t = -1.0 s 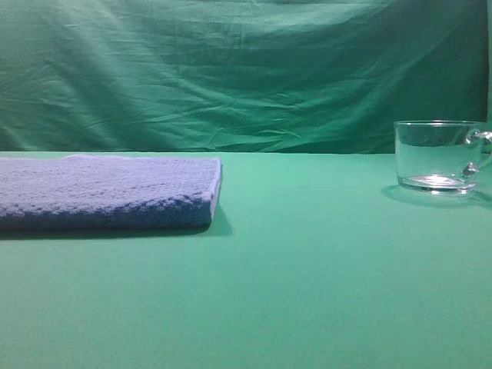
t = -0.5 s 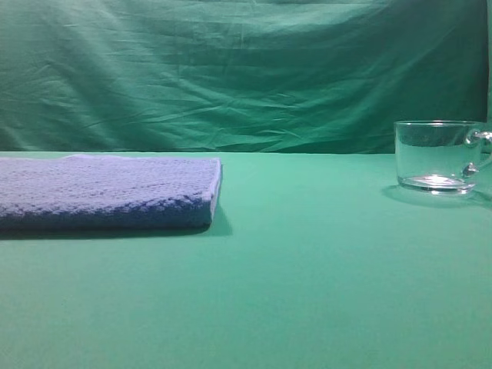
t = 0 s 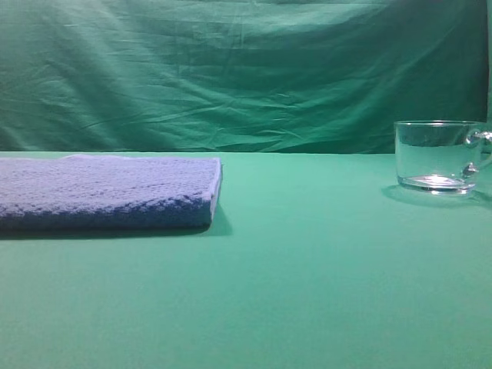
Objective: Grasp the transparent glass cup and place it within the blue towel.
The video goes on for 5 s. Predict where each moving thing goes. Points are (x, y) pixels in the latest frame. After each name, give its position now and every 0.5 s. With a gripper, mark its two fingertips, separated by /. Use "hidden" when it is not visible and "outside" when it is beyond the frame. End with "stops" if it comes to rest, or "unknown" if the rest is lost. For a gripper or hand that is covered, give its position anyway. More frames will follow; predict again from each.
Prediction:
transparent glass cup: (440, 156) (440, 156) (440, 156) (440, 156) (440, 156) (440, 156) (440, 156) (436, 155) (405, 140) (295, 81) (132, 80)
black robot gripper: outside outside outside outside outside outside (452, 172)/(490, 158) (458, 172)/(489, 165) (442, 151)/(458, 149) (324, 75)/(339, 73) (160, 71)/(176, 70)

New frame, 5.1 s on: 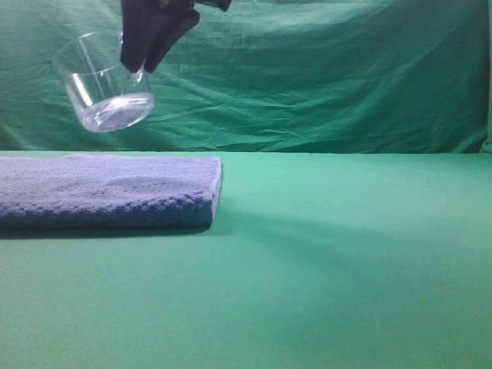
transparent glass cup: (105, 81) (88, 136) (95, 144) stops
black robot gripper: (132, 72)/(149, 72) (113, 133)/(131, 130) (101, 154)/(158, 141) (140, 64)/(168, 60) outside outside outside outside outside outside outside

